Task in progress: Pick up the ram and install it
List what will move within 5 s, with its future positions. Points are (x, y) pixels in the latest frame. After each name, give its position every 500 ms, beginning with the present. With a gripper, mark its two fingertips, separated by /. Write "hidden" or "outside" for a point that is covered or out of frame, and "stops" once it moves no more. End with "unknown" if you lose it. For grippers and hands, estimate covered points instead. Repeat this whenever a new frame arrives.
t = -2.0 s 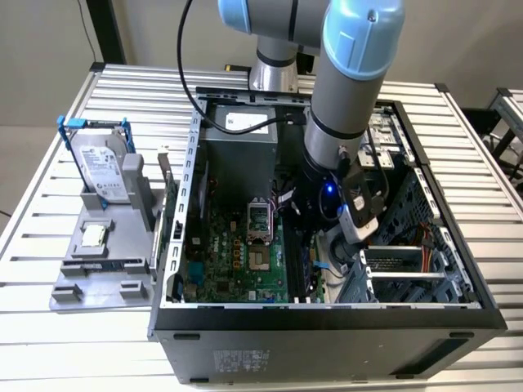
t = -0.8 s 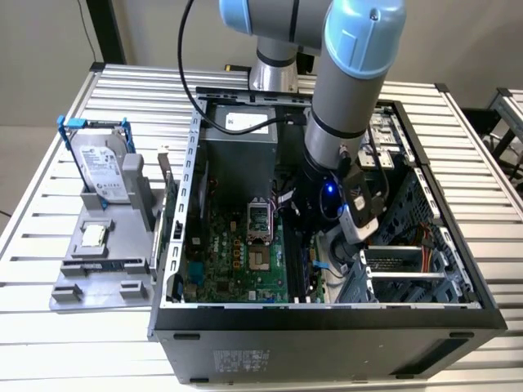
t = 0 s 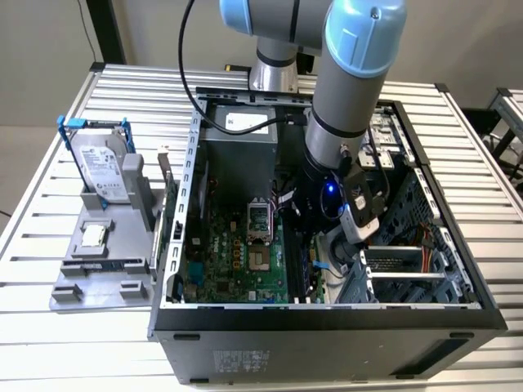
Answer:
gripper: (258, 203)/(258, 203) (258, 203)/(258, 203) (258, 203)/(258, 203) (257, 204)/(257, 204) (257, 205)/(257, 205) (256, 205)/(256, 205) (268, 198)/(244, 207) (277, 189)/(237, 204) (280, 181)/(239, 196) (281, 178)/(239, 192) (259, 190)/(259, 190)

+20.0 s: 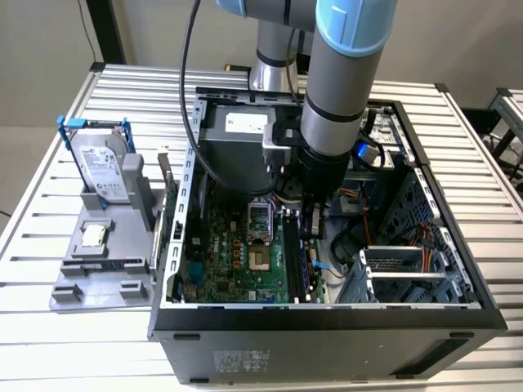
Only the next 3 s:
gripper: (258, 197)/(258, 197) (257, 198)/(257, 198) (257, 201)/(257, 201) (257, 203)/(257, 203) (258, 196)/(258, 196) (260, 188)/(260, 188) (262, 181)/(262, 181)

